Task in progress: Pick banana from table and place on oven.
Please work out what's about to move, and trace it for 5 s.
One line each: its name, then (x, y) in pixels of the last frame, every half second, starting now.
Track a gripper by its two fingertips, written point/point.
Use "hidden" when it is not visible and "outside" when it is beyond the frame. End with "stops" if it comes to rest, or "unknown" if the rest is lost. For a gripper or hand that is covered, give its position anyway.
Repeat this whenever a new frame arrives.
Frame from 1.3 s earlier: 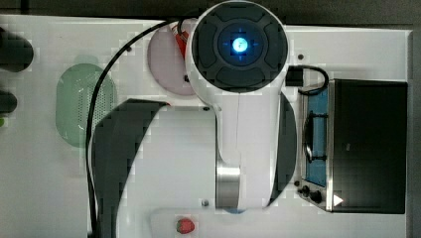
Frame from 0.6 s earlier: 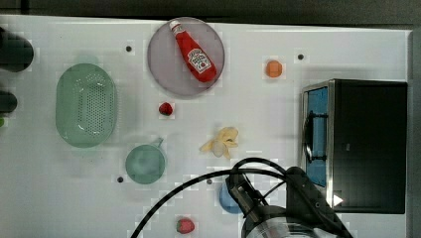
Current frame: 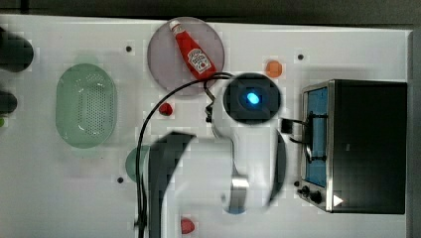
peeled yellow banana: hidden hidden hidden hidden hidden hidden (271, 97) (311, 111) (362, 131) (377, 137) hidden
gripper: (242, 151)/(218, 123) (235, 148)/(215, 126) (238, 143)/(220, 121) (227, 165)/(214, 149) (223, 149)/(216, 141) (224, 134)/(215, 125) (246, 122)/(235, 109) (312, 127)/(302, 114) (371, 150)/(363, 138) (380, 159)/(367, 142) (379, 153)/(355, 127)

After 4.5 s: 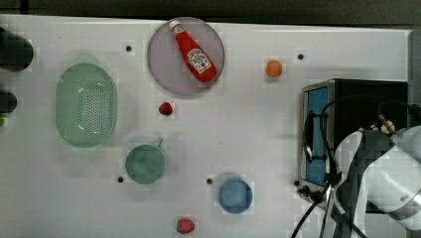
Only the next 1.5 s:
peeled yellow banana: (377, 137) hidden hidden (362, 136)
gripper: (379, 159)/(367, 142) (380, 153)/(356, 127) (351, 154)/(318, 131) (242, 107)/(200, 77)

